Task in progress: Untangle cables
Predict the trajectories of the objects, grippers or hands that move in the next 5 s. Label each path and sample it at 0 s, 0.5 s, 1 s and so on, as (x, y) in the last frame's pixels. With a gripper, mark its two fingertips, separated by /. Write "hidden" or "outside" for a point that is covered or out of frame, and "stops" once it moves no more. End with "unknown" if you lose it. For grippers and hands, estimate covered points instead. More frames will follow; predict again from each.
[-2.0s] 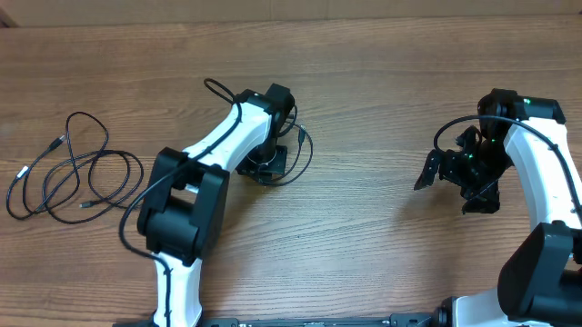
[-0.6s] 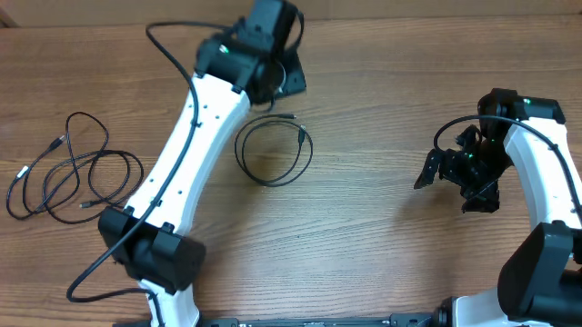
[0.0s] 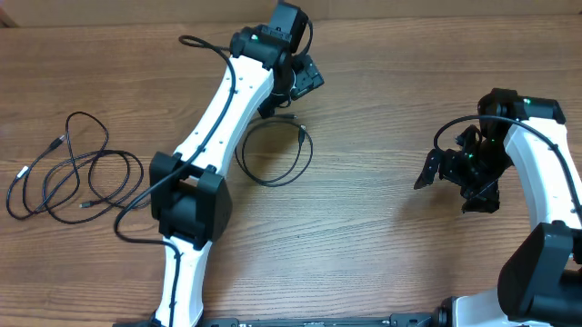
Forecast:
short black USB cable: (274, 151) (274, 151) (274, 151) (274, 151) (273, 152) (266, 156) (241, 138) (86, 162) (68, 171) (73, 178) (100, 198)
robot's left gripper: (276, 109)/(312, 86) (286, 134)/(312, 118) (280, 132)/(306, 117) (281, 132)/(303, 119) (283, 136)/(295, 129) (281, 135)/(281, 135) (193, 108)/(194, 108) (29, 123)/(29, 123) outside outside (21, 111)/(59, 71)

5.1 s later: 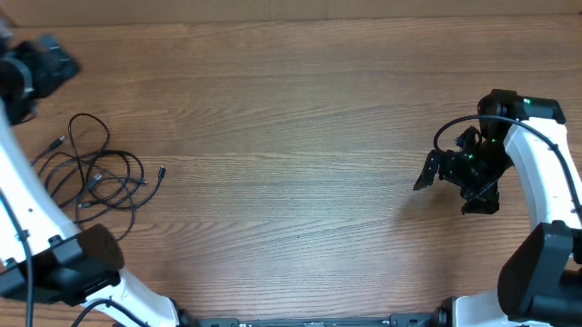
robot's left gripper: (49, 98)/(89, 65) (143, 102)/(192, 94) (183, 157)/(230, 153) (175, 229)/(225, 225) (151, 213)/(207, 212) (128, 252)/(187, 251) (131, 269)/(190, 266) stops
robot's right gripper: (418, 191)/(460, 210) (418, 191)/(460, 210) (418, 194)/(461, 214) (397, 190)/(441, 201) (422, 172)/(474, 178) (454, 198)/(513, 201) (453, 198)/(512, 201) (453, 198)/(512, 202) (461, 189)/(522, 193) (457, 176)/(517, 174) (438, 181)/(493, 170)

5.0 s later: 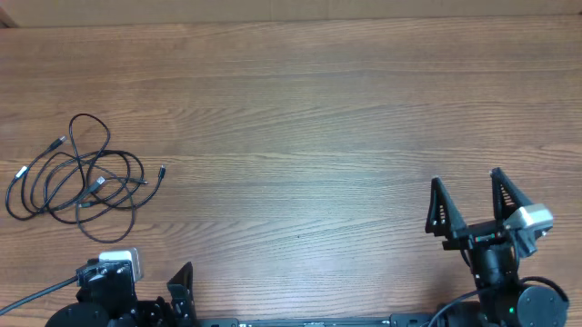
robot's left gripper: (131, 269)/(190, 266) (131, 269)/(190, 266) (131, 269)/(190, 266) (131, 269)/(190, 266) (131, 269)/(190, 266) (131, 269)/(190, 266) (131, 269)/(190, 266) (131, 269)/(190, 266) (131, 258)/(189, 255) (147, 209)/(198, 204) (138, 184)/(188, 178)
robot's right gripper: (438, 181)/(493, 170) (439, 177)/(493, 168) (428, 178)/(476, 179) (425, 181)/(472, 182) (425, 181)/(472, 182) (424, 181)/(471, 182) stops

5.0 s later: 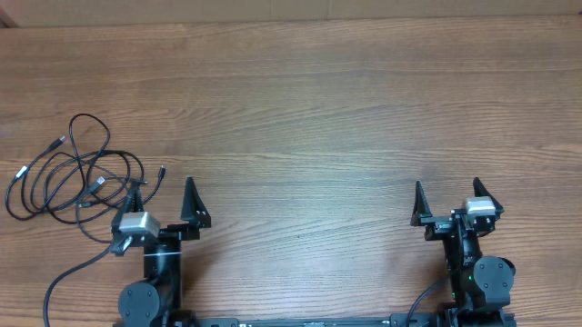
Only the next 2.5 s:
robot's left gripper: (138, 184)/(188, 178) (147, 185)/(199, 184) (165, 191)/(214, 194) stops

